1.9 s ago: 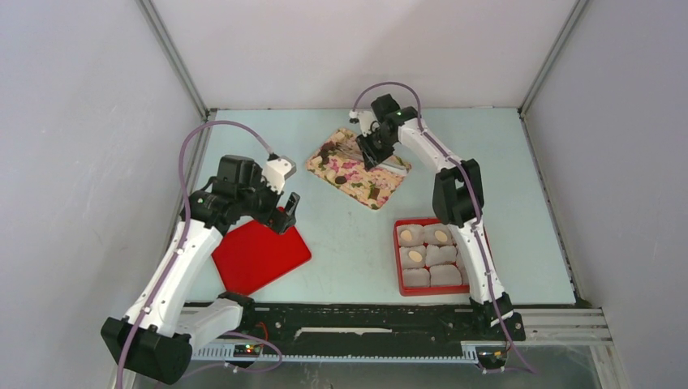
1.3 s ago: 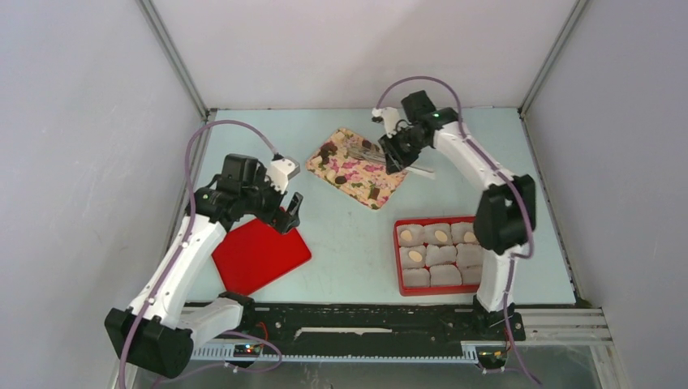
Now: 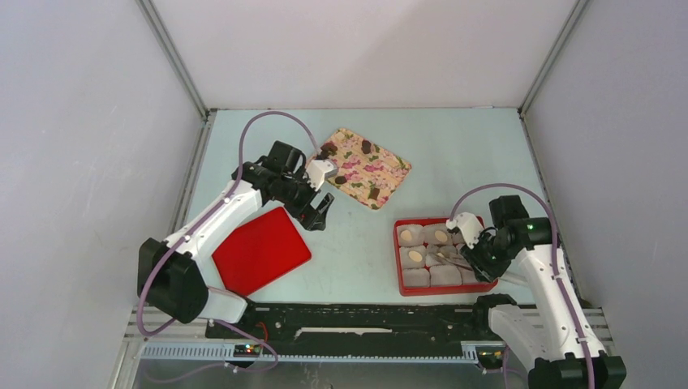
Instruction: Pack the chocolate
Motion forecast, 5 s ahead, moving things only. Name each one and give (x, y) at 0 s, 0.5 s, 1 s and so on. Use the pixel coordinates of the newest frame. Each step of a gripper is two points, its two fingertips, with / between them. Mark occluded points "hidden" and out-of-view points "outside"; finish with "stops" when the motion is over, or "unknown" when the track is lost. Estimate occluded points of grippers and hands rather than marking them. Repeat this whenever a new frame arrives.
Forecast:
metal tongs: (480, 270) (484, 268) (475, 251) (466, 233) (418, 179) (376, 151) (371, 149) (370, 151) (373, 153) (403, 156) (472, 208)
square white chocolate piece: (342, 138) (342, 138) (342, 138) (342, 138) (342, 138) (342, 138) (342, 138) (342, 138) (343, 136) (363, 136) (431, 185)
robot's left gripper: (307, 208)/(324, 227) (306, 208)/(324, 227) (306, 208)/(324, 227) (306, 207)/(323, 226) (289, 201)/(309, 221) (279, 197)/(301, 218) (278, 198)/(300, 219) (276, 201)/(298, 221) (276, 200)/(298, 221) (282, 205)/(303, 225) (310, 211)/(325, 232)
robot's right gripper: (479, 278)/(483, 272) (481, 276)/(487, 269) (481, 277)/(488, 269) (456, 244)/(463, 234) (411, 186)/(418, 179) (370, 157)/(378, 151) (364, 159)/(373, 153) (364, 159)/(370, 154) (368, 163)/(374, 159) (399, 171)/(405, 166) (474, 226)/(481, 220)

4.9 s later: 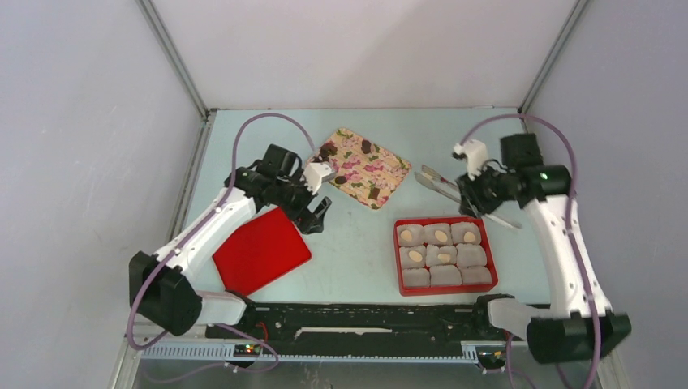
metal tongs: (467, 199) (501, 255) (501, 263) (500, 263) (499, 259) (484, 235) (438, 197) (409, 187) (409, 193) (413, 200) (420, 195)
square white chocolate piece: (424, 174) (465, 237) (468, 250) (468, 253) (468, 256) stops
robot's left gripper: (305, 208)/(322, 229) (313, 217)/(327, 237) (313, 217)/(328, 238) (313, 217)/(327, 238) (314, 217)/(328, 238) (309, 212)/(324, 234) (281, 199)/(302, 219) (279, 200)/(300, 220) (281, 201)/(301, 221) (282, 202)/(302, 221) (288, 203)/(307, 223)
robot's right gripper: (461, 210)/(468, 204) (499, 266)/(507, 260) (508, 275)/(515, 269) (507, 277)/(514, 271) (506, 276)/(514, 268) (486, 252)/(493, 244) (430, 205)/(437, 198) (406, 196)/(413, 189) (402, 204)/(409, 197) (408, 210)/(416, 203) (412, 207)/(418, 201)

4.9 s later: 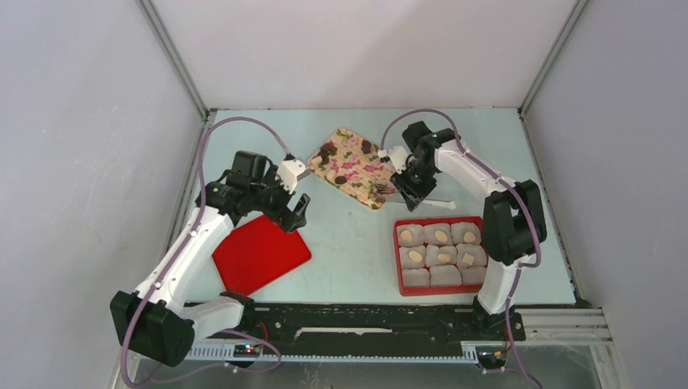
metal tongs: (415, 198) (463, 173) (498, 191) (506, 197) (510, 201) (510, 203) (509, 205) (508, 207) stops
red box with paper cups: (445, 256) (445, 256) (445, 256) (445, 256) (449, 250) (449, 234) (443, 216) (441, 214) (441, 214) (440, 212) (436, 205)
white chocolate piece: (444, 257) (444, 257) (444, 257) (444, 257) (448, 251) (449, 231) (442, 210) (440, 207) (441, 207) (440, 205) (436, 198)
square white chocolate piece: (468, 259) (468, 259) (468, 259) (468, 259) (471, 249) (470, 223) (458, 199) (452, 195) (453, 196) (452, 193) (443, 184)
brown chocolate piece: (381, 190) (426, 146) (469, 155) (478, 159) (482, 162) (482, 164) (481, 167) (480, 170) (478, 173) stops
robot's left gripper: (285, 202)/(305, 222) (339, 198)/(354, 222) (394, 199)/(409, 217) (406, 218)/(412, 229) (410, 222)/(411, 224) (404, 220)/(404, 220) (399, 213)/(399, 213) (402, 207)/(408, 208) (411, 199)/(418, 201) (407, 200)/(407, 200) (402, 196)/(402, 196)
robot's right gripper: (411, 208)/(418, 202) (456, 184)/(465, 179) (489, 200)/(499, 197) (500, 205)/(510, 203) (500, 209)/(510, 207) (500, 210)/(510, 209) (499, 211)/(509, 210) (498, 213)/(507, 213) stops

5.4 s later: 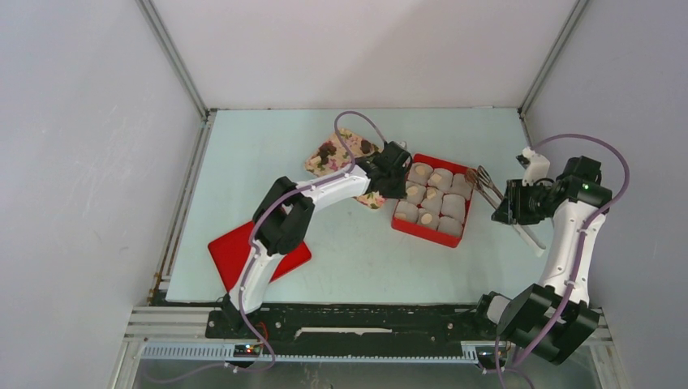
metal tongs: (505, 211) (500, 205) (494, 197) (488, 190) (486, 189) (463, 176) (419, 162) (378, 168) (376, 173) stops
brown chocolate piece: (475, 175) (470, 178) (467, 179) (464, 181) (463, 186) (463, 190) (463, 190) hidden hidden hidden hidden
robot's left gripper: (400, 196)/(405, 196) (394, 192)/(406, 193) (337, 150)/(361, 152) (320, 151)/(337, 143) (319, 151)/(336, 143) (301, 149)/(323, 149) (244, 137)/(274, 143) (247, 169)/(275, 179) (252, 180)/(279, 190) stops
robot's right gripper: (494, 217)/(503, 216) (492, 217)/(502, 215) (491, 209)/(501, 205) (484, 202)/(493, 198) (484, 201)/(495, 196) (471, 193)/(481, 187) (406, 167)/(413, 160) (377, 179)/(382, 171) (376, 186)/(380, 179) stops

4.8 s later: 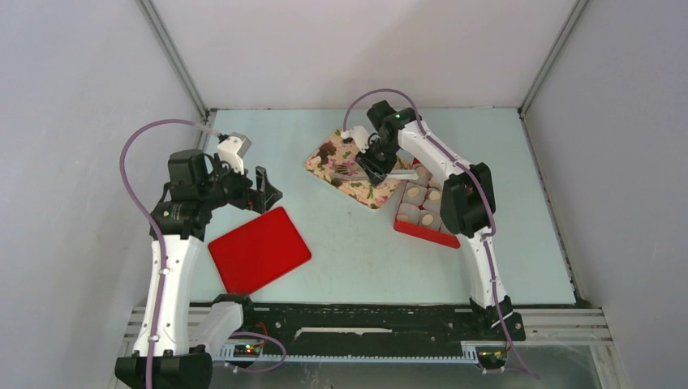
metal tongs: (374, 174) (374, 174) (372, 178) (373, 179) (395, 185) (436, 195) (481, 201) (483, 204) (482, 200) (464, 180) (412, 153)
dark chocolate piece: (335, 182) (335, 182) (335, 181) (337, 178) (356, 179) (394, 183) (446, 190) (455, 201) (456, 206) stops
robot's left gripper: (254, 183)/(280, 193) (255, 183)/(281, 193) (256, 184)/(282, 194) (257, 186)/(282, 196) (269, 187)/(292, 196) (300, 187)/(321, 201) (305, 195)/(325, 210) (304, 194)/(323, 210) (304, 194)/(323, 210) (299, 191)/(320, 207) (285, 181)/(309, 198)
robot's right gripper: (374, 186)/(378, 179) (374, 186)/(379, 178) (373, 192)/(378, 184) (375, 190)/(379, 184) (382, 188)/(386, 183) (438, 209)/(443, 203) (484, 213)/(491, 208) (485, 216)/(492, 210) (486, 218)/(494, 210) (465, 176)/(474, 169) (400, 166)/(409, 161)

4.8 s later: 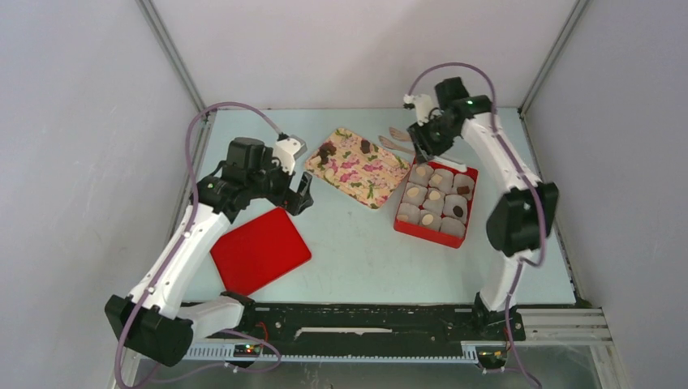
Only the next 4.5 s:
metal tongs: (423, 152) (389, 156) (388, 158) (385, 158) (394, 165) (425, 176) (473, 210) (480, 224) stops
dark chocolate piece: (365, 146) (365, 146) (364, 144) (360, 142) (363, 153) (387, 162) (431, 196) (446, 222) (453, 225) (455, 229)
robot's right gripper: (419, 163)/(428, 156) (388, 167)/(396, 162) (389, 170)/(396, 166) (385, 169)/(392, 165) (389, 180)/(394, 177) (419, 185)/(425, 181) (473, 219)/(478, 212) (488, 236)/(492, 228) (497, 234)/(501, 226) (497, 230)/(501, 221)

